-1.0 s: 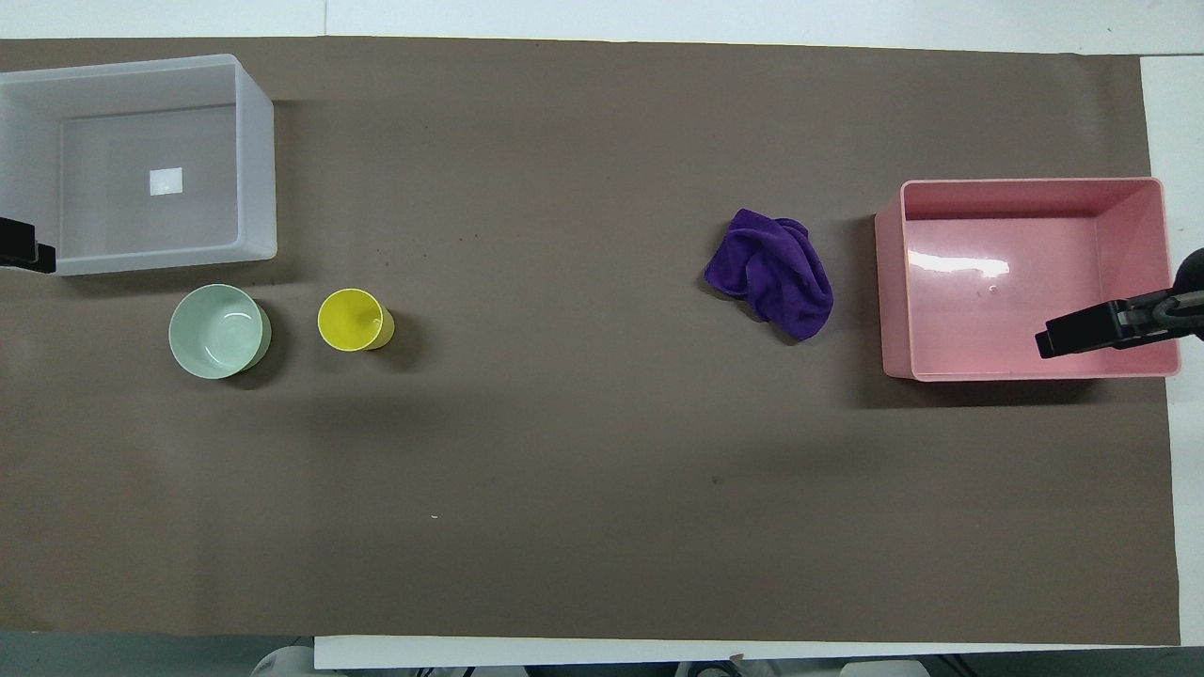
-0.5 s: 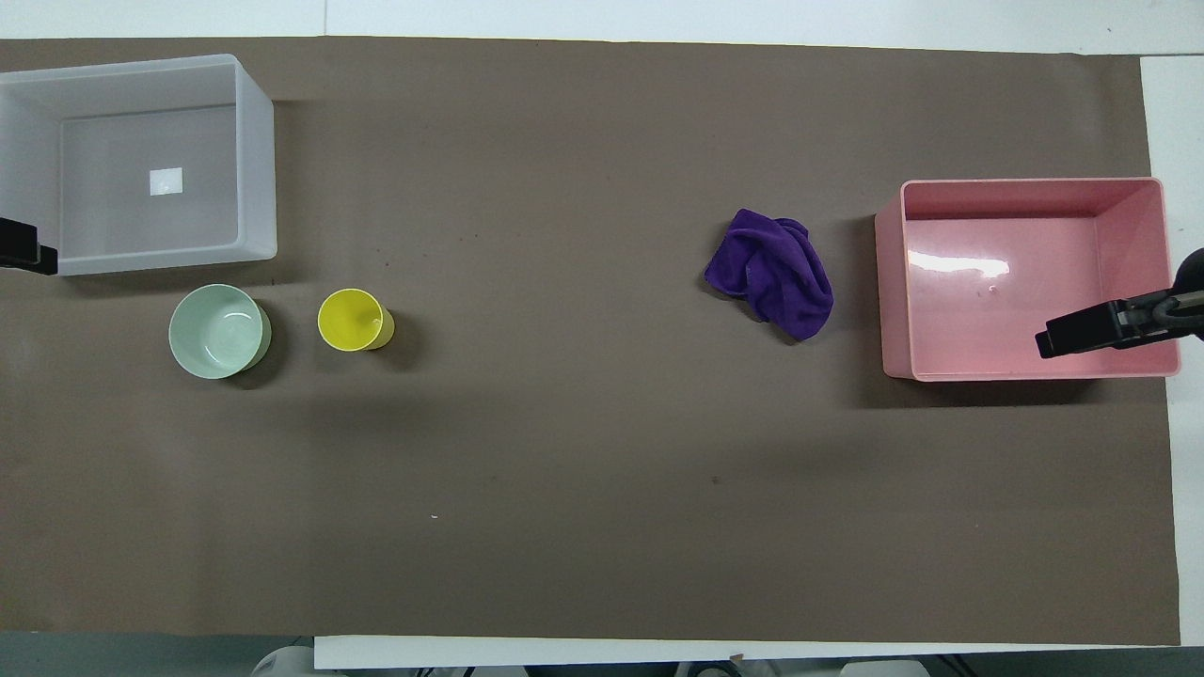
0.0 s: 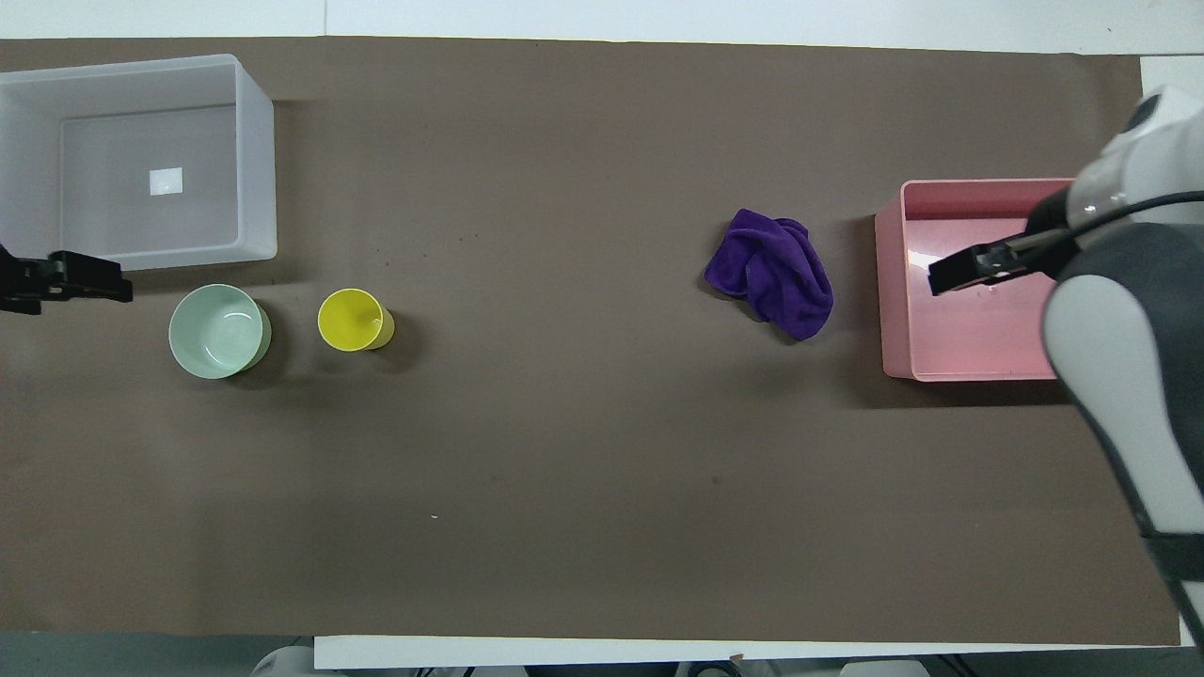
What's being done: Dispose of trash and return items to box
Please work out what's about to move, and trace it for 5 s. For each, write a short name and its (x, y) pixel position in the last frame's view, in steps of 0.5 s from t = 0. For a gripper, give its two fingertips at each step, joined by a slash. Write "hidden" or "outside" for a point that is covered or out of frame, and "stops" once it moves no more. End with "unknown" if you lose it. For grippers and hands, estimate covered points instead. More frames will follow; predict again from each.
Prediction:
pale green bowl: (218, 331) (219, 332) (235, 347) (221, 344) (130, 254) (155, 158) (169, 158) (173, 156) hidden (173, 156) (173, 156)
purple cloth: (771, 273) (771, 273) (771, 273) (764, 271) (846, 264) (1016, 277) (1017, 305) (983, 308) (967, 303) stops
robot's left gripper: (120, 291)/(35, 303) (215, 353)/(148, 365) (216, 361)/(199, 364) (185, 354)/(179, 355) (72, 270)/(65, 271) (120, 169)/(115, 171) (135, 175)/(129, 177) (137, 148)/(83, 165) (278, 209)/(200, 228) (361, 315)/(290, 329) (345, 336)/(300, 347)
robot's right gripper: (1021, 267)/(936, 286) (863, 229)/(794, 252) (798, 249)/(752, 267) (781, 260)/(777, 261) (858, 250)/(853, 251) (1049, 259)/(1043, 261) (1048, 295)/(1042, 295) (1017, 298)/(995, 300) (1050, 283)/(976, 294) (1030, 306)/(949, 319) (1089, 313)/(998, 327)

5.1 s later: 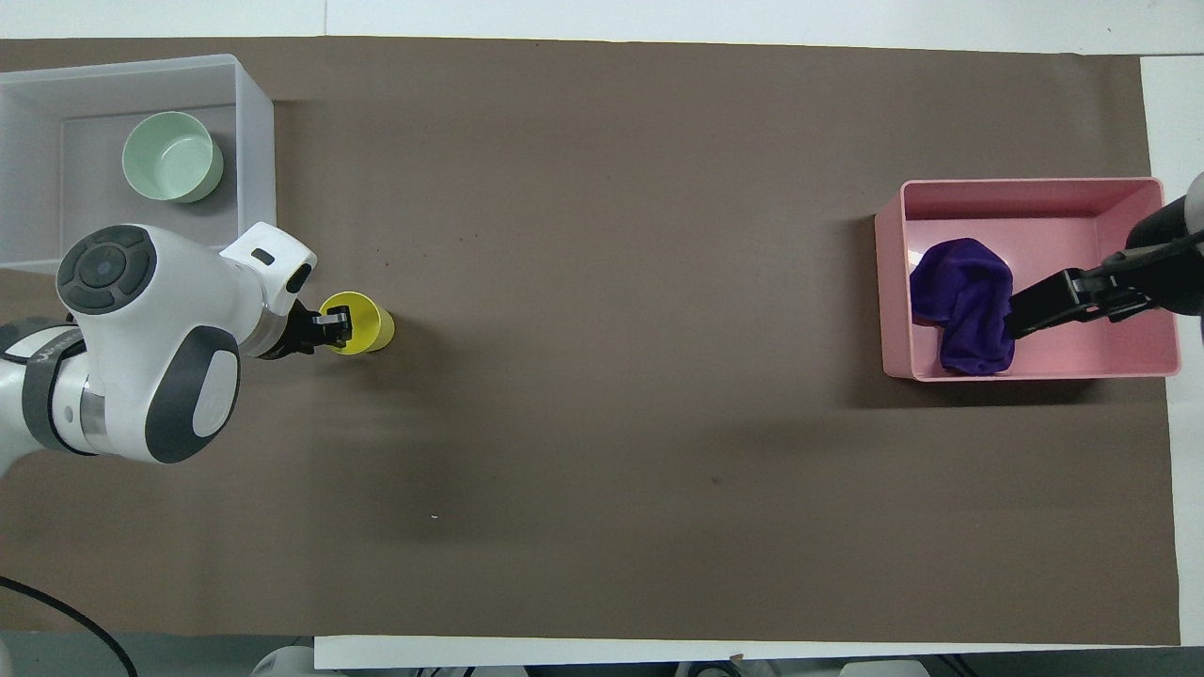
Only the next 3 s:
yellow cup: (356, 322) (337, 275) (156, 152) (156, 141) (167, 161) stops
robot's left gripper: (341, 337)/(305, 345) (314, 288)/(312, 288) (122, 165)/(120, 166) (114, 153)/(112, 154) (151, 164)/(129, 178) (102, 163)/(22, 189) (101, 242)/(6, 257)
robot's right gripper: (1101, 313)/(1008, 328) (1124, 311)/(1027, 326) (1141, 316)/(1042, 331) (1143, 317)/(1043, 331) (1143, 317)/(1044, 331) (1154, 318)/(1055, 330) (1194, 322)/(1094, 328)

